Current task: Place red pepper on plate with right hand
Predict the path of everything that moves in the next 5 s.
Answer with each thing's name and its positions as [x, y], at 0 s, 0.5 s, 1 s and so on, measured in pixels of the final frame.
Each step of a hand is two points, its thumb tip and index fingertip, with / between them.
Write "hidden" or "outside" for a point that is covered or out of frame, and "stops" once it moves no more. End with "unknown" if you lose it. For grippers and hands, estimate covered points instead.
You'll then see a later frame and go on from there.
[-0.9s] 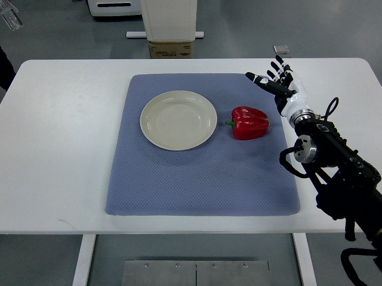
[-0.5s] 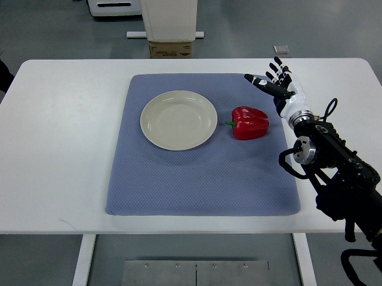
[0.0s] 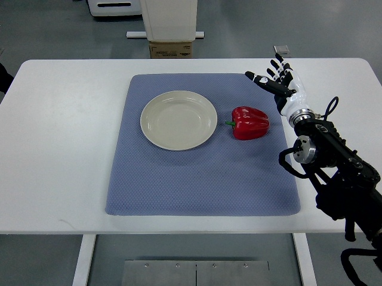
five-fingered robot hand: [246, 73]/[276, 54] [244, 70]/[275, 50] [243, 67]/[274, 47] [231, 66]/[260, 39] [226, 72]/[248, 30] [221, 91]/[231, 40] [224, 110]/[224, 59] [228, 129]/[219, 78] [236, 138]/[225, 90] [243, 140]/[231, 96] [241, 137]/[229, 105]

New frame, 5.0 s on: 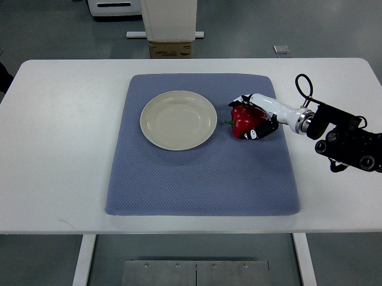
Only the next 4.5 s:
red bell pepper: [249, 122] [249, 119] [237, 97] [197, 93] [177, 103] [181, 112] [184, 118] [188, 118] [191, 118] [192, 119]
five-fingered robot hand: [241, 137]/[229, 105] [239, 131]/[231, 103] [226, 110]/[219, 80] [185, 106]/[178, 75] [165, 115]/[158, 84] [169, 123]/[164, 93] [173, 130]/[171, 93] [177, 123]/[180, 73] [179, 97]/[192, 47] [194, 65]/[222, 24]

